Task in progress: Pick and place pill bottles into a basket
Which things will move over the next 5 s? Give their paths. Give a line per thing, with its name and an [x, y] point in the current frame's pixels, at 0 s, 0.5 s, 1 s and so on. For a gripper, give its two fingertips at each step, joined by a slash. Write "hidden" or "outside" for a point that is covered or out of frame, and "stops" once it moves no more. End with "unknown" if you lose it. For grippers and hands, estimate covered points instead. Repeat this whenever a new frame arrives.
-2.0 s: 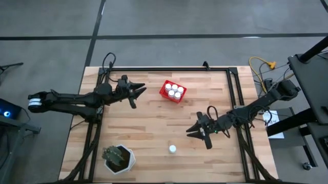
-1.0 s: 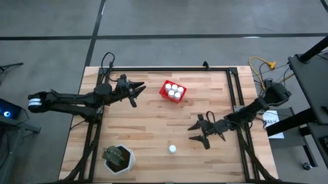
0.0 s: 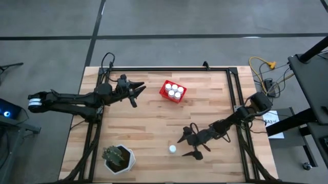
white pill bottle: [173, 149] [173, 149] [173, 149] [173, 149] [173, 149] [173, 149] [173, 149] [172, 148] [171, 144] [171, 130] [173, 110]
robot's left gripper: [144, 83]/[145, 86] [144, 83]/[145, 86] [144, 83]/[145, 86] [144, 83]/[145, 86] [144, 83]/[145, 86] [144, 83]/[145, 86] [144, 83]/[145, 86] [144, 83]/[145, 86] [144, 83]/[145, 85] [155, 86]/[156, 90] [156, 80]/[157, 88]
robot's right gripper: [182, 155]/[177, 143] [179, 155]/[175, 143] [176, 157]/[172, 145] [173, 154]/[170, 142] [173, 154]/[170, 142] [173, 154]/[170, 142] [172, 154]/[169, 144] [172, 152]/[170, 147] [171, 151]/[169, 146] [169, 134]/[168, 129] [171, 114]/[171, 109]

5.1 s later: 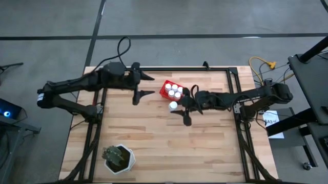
white pill bottle: [173, 106] [171, 99] [168, 91] [168, 91] stops
robot's left gripper: [154, 80]/[155, 90] [155, 78]/[151, 91] [165, 82]/[159, 92] [169, 77]/[165, 89] [170, 82]/[170, 95] [167, 80]/[169, 93] [164, 79]/[167, 91] [167, 80]/[169, 92] [171, 82]/[173, 94] stops
robot's right gripper: [171, 111]/[171, 106] [167, 101]/[167, 96] [166, 96]/[167, 91] [166, 96]/[167, 91] [166, 96]/[166, 90] stops

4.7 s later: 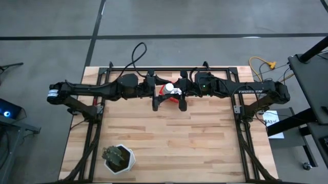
white pill bottle: [169, 88] [169, 88] [169, 88] [169, 88] [169, 89] [168, 91] [164, 95] stops
robot's left gripper: [171, 82]/[173, 93] [171, 82]/[173, 92] [168, 79]/[169, 89] [161, 77]/[161, 88] [167, 81]/[165, 93] [166, 83]/[164, 95] [164, 87]/[162, 98] [164, 89]/[162, 99] [164, 89]/[163, 100] [167, 89]/[165, 99] [166, 92]/[164, 100]
robot's right gripper: [166, 93]/[166, 88] [166, 93]/[166, 88] [166, 93]/[166, 88] [166, 94]/[166, 88] [166, 94]/[166, 88] [166, 95]/[166, 89] [162, 101]/[162, 95] stops

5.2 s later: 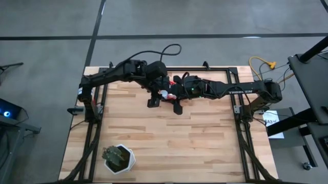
white pill bottle: [163, 95] [163, 95] [163, 95] [163, 95] [163, 92] [163, 90] [166, 86] [169, 87] [170, 87] [170, 86] [168, 88]
robot's left gripper: [166, 92]/[165, 98] [168, 90]/[167, 99] [167, 92]/[167, 97] [166, 93]/[166, 98] [165, 92]/[165, 97] [164, 90]/[163, 95] [170, 83]/[169, 88] [172, 86]/[171, 91] stops
robot's right gripper: [162, 100]/[162, 94] [162, 100]/[162, 94] [162, 100]/[162, 95] [162, 101]/[162, 93] [162, 98]/[163, 87] [169, 90]/[172, 79] [185, 72]/[190, 60] [193, 72]/[197, 60] [195, 72]/[199, 61] [200, 71]/[204, 59] [198, 74]/[202, 63]

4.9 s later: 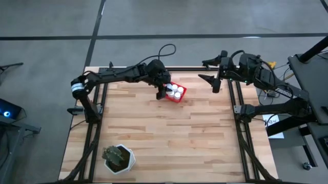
robot's right gripper: [199, 74]/[202, 62] [197, 82]/[199, 71] [204, 95]/[204, 86] [205, 101]/[205, 91] [206, 106]/[205, 95] [208, 108]/[206, 98] stops

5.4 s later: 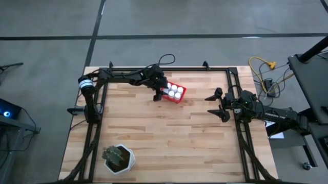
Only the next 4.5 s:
robot's left gripper: [169, 88]/[168, 93] [170, 83]/[171, 89] [169, 75]/[169, 76] [152, 79]/[152, 79] [139, 83]/[139, 83] [140, 96]/[140, 96] [138, 101]/[138, 101] [135, 103]/[135, 103] [133, 106]/[133, 106] [130, 106]/[130, 106]

